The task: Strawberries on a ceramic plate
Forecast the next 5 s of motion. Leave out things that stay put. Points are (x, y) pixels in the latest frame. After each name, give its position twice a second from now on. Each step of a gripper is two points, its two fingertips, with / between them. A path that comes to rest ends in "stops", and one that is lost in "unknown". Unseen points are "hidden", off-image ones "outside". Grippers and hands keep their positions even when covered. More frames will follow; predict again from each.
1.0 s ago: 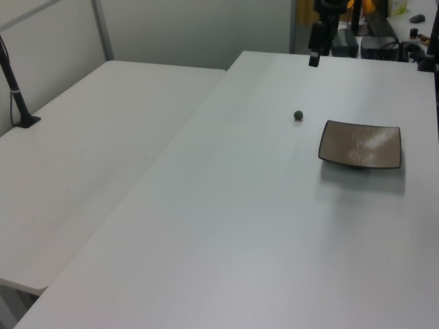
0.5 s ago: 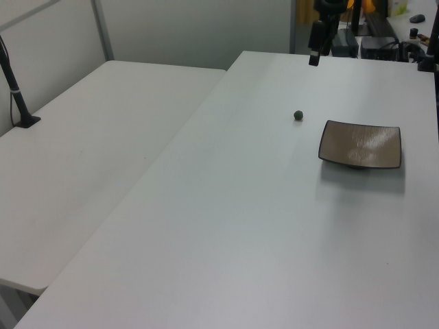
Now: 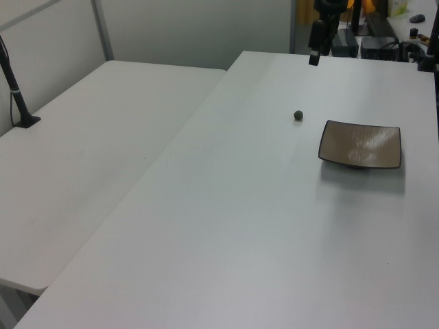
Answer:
gripper: (324, 54)/(314, 65) (322, 52)/(318, 63) (320, 53)/(317, 65) (317, 50)/(313, 61) (309, 50)/(303, 61) (307, 57)/(298, 68) (303, 69)/(293, 80) (297, 87)/(286, 99) (301, 97)/(292, 111) (303, 105)/(296, 119) (300, 112)/(297, 118)

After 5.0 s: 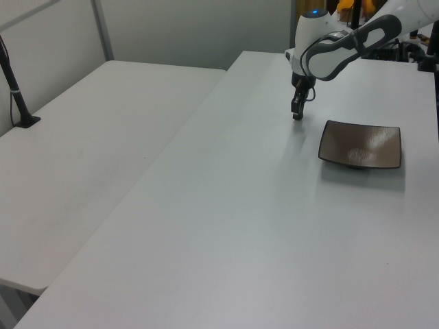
small dark green berry: (298, 115) (298, 115) (304, 92) (322, 76) (339, 82) (354, 114) (360, 140) (357, 151) stops
gripper: (300, 112)/(297, 118) (300, 112)/(297, 117) (305, 90)/(302, 95) (322, 71)/(319, 76) (340, 81)/(339, 86) (354, 114)/(355, 120) (359, 138)/(360, 144) (356, 149)/(357, 155) (356, 142)/(356, 156) (339, 108)/(337, 125) (325, 77)/(320, 93)

